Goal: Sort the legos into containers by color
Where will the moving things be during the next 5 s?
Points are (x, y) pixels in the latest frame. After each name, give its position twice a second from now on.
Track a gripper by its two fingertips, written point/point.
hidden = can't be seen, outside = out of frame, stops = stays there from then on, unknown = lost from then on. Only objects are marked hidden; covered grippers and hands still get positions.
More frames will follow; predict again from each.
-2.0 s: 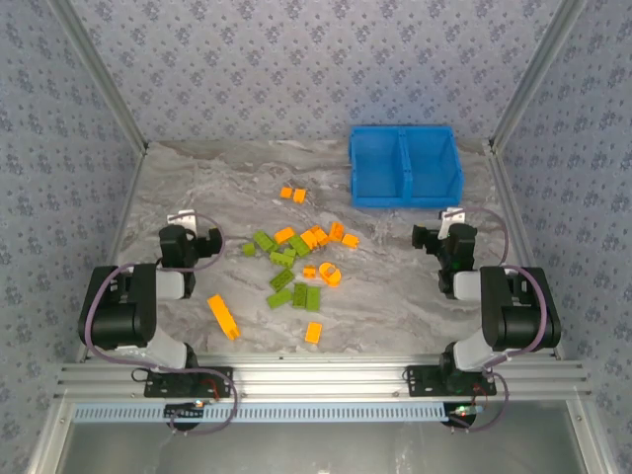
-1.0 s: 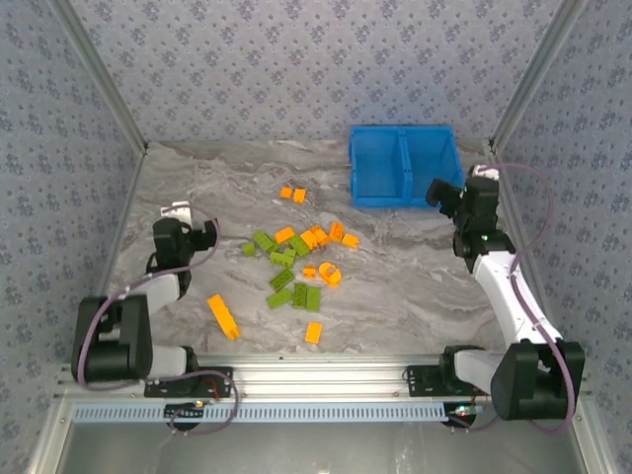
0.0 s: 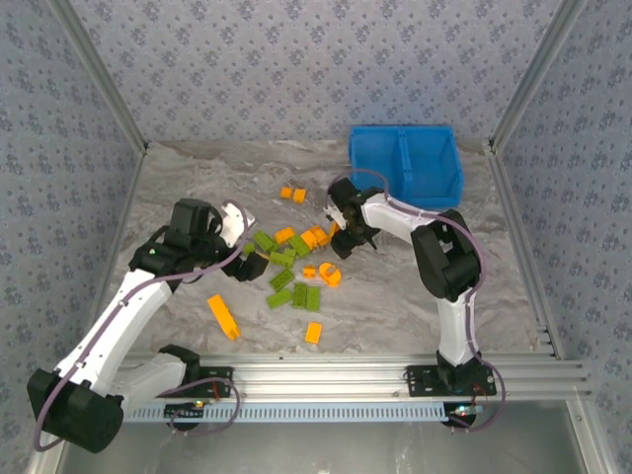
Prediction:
orange studded brick: (336, 231) (336, 231) (336, 231) (336, 231) (336, 231) (337, 231) (338, 231) hidden hidden (364, 192) (364, 192)
robot's left gripper: (240, 236)/(266, 259) (241, 233)/(266, 258) (237, 228)/(264, 251) (233, 234)/(261, 256) (312, 217)/(337, 226) (329, 231)/(345, 236) (344, 225)/(351, 227) (376, 134)/(384, 137) (367, 161)/(385, 171) (353, 137)/(382, 150) (234, 220)/(269, 219)
robot's right gripper: (344, 251)/(363, 236) (348, 249)/(354, 244) (369, 169)/(377, 169) (370, 175)/(387, 178) (393, 180)/(426, 190) (408, 233)/(445, 244) (422, 238)/(459, 251) (432, 241)/(469, 255) (432, 243)/(469, 258) (431, 244)/(467, 259) (404, 234)/(439, 248)

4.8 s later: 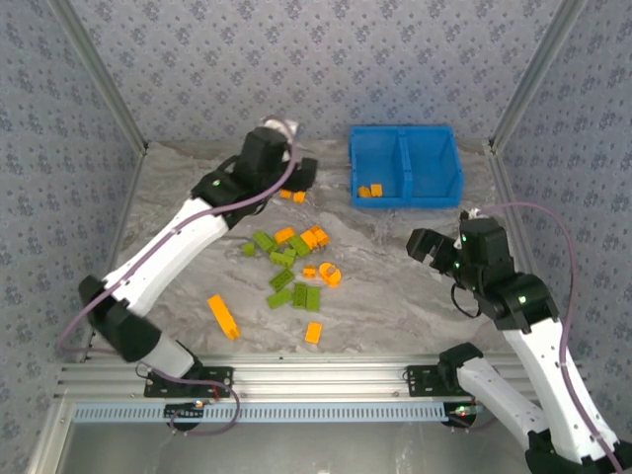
large long orange brick: (223, 317) (223, 317) (228, 311) (267, 261) (336, 188) (380, 170) stops
robot's left gripper: (274, 156)/(309, 163) (200, 292)/(235, 279) (218, 316)/(236, 307) (249, 263)/(258, 258) (349, 174)/(359, 173) (378, 169)/(388, 170) (374, 157)/(400, 161) (288, 144)/(326, 157) (229, 235)/(265, 250) (225, 237)/(261, 253) (221, 241)/(258, 254)
robot's right gripper: (415, 238)/(450, 253) (394, 232)/(428, 245) (392, 233)/(427, 246) (398, 233)/(433, 246) (408, 237)/(443, 251) (413, 242)/(447, 257) (409, 244)/(444, 258) (338, 281)/(372, 267) (316, 277)/(333, 265) (317, 277)/(337, 264) (326, 282)/(340, 273)

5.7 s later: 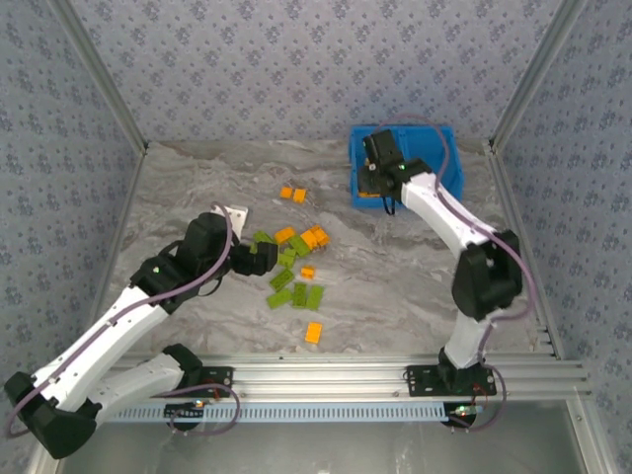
small square orange brick: (307, 272) (307, 272) hidden hidden hidden hidden hidden (361, 185) stops
robot's left gripper: (236, 240)/(272, 247) (245, 249)/(280, 252) (288, 266)/(313, 271) (299, 271)/(315, 276) (312, 252)/(322, 255) (367, 165)/(376, 168) (367, 167)/(387, 174) (302, 146)/(332, 155) (222, 230)/(256, 242) (216, 237)/(252, 249) (240, 236)/(274, 255)
robot's right gripper: (365, 181)/(380, 180) (368, 181)/(388, 182) (382, 189)/(417, 194) (390, 201)/(427, 207) (391, 202)/(428, 208) (404, 201)/(443, 210) (408, 221)/(447, 230) (343, 300)/(378, 290) (308, 343)/(344, 331) (309, 336)/(327, 333) (336, 288)/(347, 287)

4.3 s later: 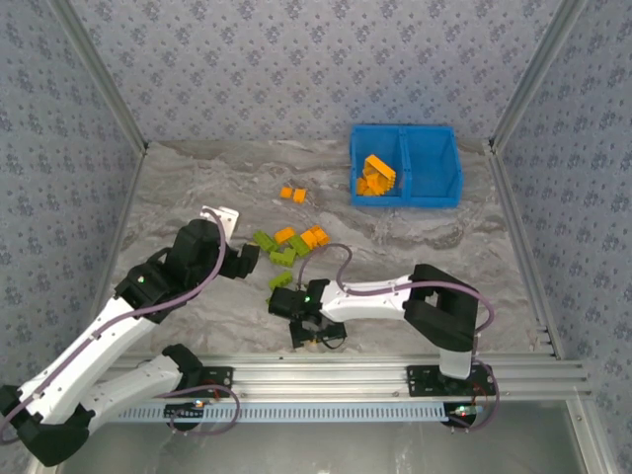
rectangular orange brick: (313, 333) hidden hidden (373, 176) (374, 178) stops
small square orange brick: (286, 193) (286, 193) (286, 193) (286, 193) hidden hidden hidden hidden hidden hidden (369, 176)
robot's left gripper: (214, 234)/(251, 245) (225, 236)/(262, 251) (249, 233)/(282, 251) (247, 236)/(281, 247) (255, 216)/(288, 217) (270, 186)/(290, 186) (274, 195)/(291, 195) (277, 193)/(286, 193) (337, 146)/(347, 149) (371, 167)/(383, 173) (363, 137)/(386, 147)
robot's right gripper: (304, 339)/(332, 333) (324, 324)/(334, 322) (380, 206)/(391, 208) (368, 170)/(382, 171) (378, 169)/(402, 171) (387, 238)/(421, 241) (394, 245)/(430, 249) (395, 245)/(432, 250) (401, 240)/(438, 248) (411, 245)/(448, 256) (400, 242)/(437, 251)

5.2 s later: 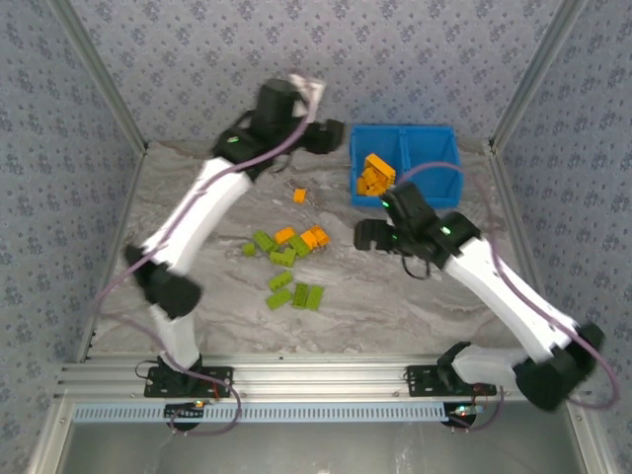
small square orange brick: (299, 196) (299, 196) hidden hidden hidden hidden hidden (376, 173) stops
robot's left gripper: (311, 120)/(339, 128) (203, 220)/(242, 232) (195, 253)/(233, 262) (200, 251)/(238, 259) (214, 246)/(250, 254) (220, 250)/(254, 255) (221, 259)/(256, 258) (252, 248)/(281, 245) (272, 225)/(292, 237) (271, 234)/(285, 245) (279, 233)/(286, 238)
robot's right gripper: (363, 236)/(399, 239) (294, 194)/(324, 198) (293, 198)/(317, 200) (302, 195)/(310, 195) (332, 171)/(343, 171) (374, 157)/(383, 158) (369, 138)/(390, 140) (369, 194)/(399, 190) (383, 234)/(417, 226) (384, 236)/(420, 228) (386, 236)/(423, 230)

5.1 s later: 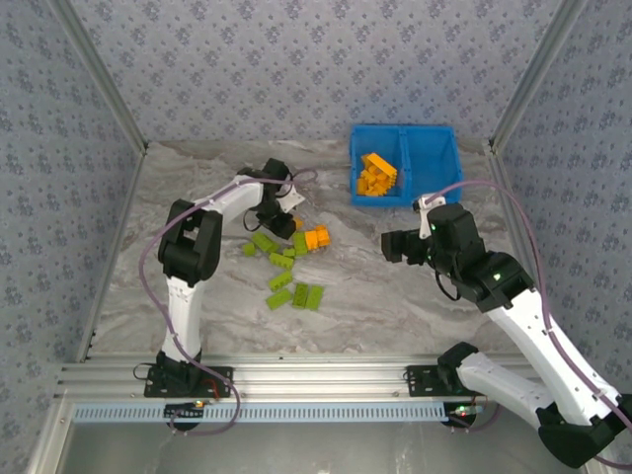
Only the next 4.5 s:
rectangular orange brick: (293, 226) (358, 160) (380, 153) hidden (370, 162) stops
orange studded brick: (323, 235) (323, 235) (323, 235) (323, 235) (323, 235) (323, 235) (326, 234) hidden hidden (379, 171)
robot's left gripper: (281, 231)/(288, 235) (334, 171)/(342, 177) (369, 159)/(377, 164) (365, 152)/(388, 162) (288, 154)/(322, 175) (227, 222)/(264, 238) (227, 224)/(264, 239) (229, 224)/(266, 239) (243, 228)/(278, 243) (250, 243)/(285, 253)
robot's right gripper: (388, 236)/(425, 231) (410, 226)/(450, 230) (422, 230)/(462, 240) (420, 234)/(459, 243) (352, 254)/(387, 247) (321, 250)/(348, 240) (315, 238)/(334, 232) (335, 233)/(345, 230) (385, 159)/(397, 160) (371, 161)/(389, 162)

